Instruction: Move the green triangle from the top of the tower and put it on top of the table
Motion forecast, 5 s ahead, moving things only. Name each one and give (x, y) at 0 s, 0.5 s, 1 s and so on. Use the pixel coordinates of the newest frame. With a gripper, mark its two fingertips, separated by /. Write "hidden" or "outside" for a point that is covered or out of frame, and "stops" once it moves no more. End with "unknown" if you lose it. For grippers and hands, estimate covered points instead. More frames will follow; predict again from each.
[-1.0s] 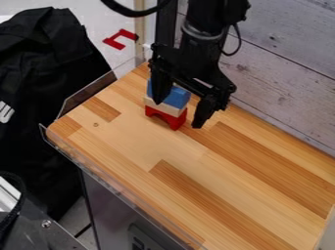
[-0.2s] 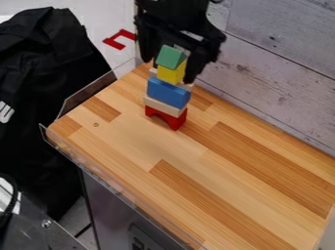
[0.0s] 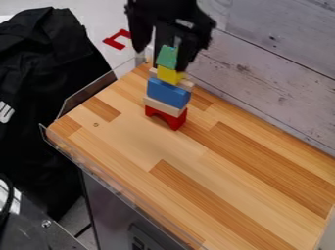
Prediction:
green triangular block: (171, 57) (171, 57) (171, 57) (171, 57) (171, 57) (170, 56) (169, 51) (168, 46) (182, 43) (222, 83) (250, 134)
black robot gripper: (139, 51)/(181, 71) (139, 35)/(179, 52) (146, 34)/(184, 48) (145, 46)/(181, 58) (147, 50)/(183, 62) (149, 55)/(182, 66) (151, 52)/(180, 62) (153, 50)/(177, 57) (166, 46)/(191, 55) (205, 84)/(230, 95) (234, 134)/(258, 148)

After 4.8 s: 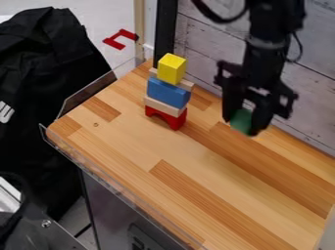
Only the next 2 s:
green triangular block: (244, 121) (258, 153) (267, 175) (267, 180) (268, 181)
black robot gripper: (228, 122)/(252, 136) (243, 153)/(266, 168) (252, 174)/(273, 190) (249, 176)/(274, 194) (242, 168)/(277, 190)

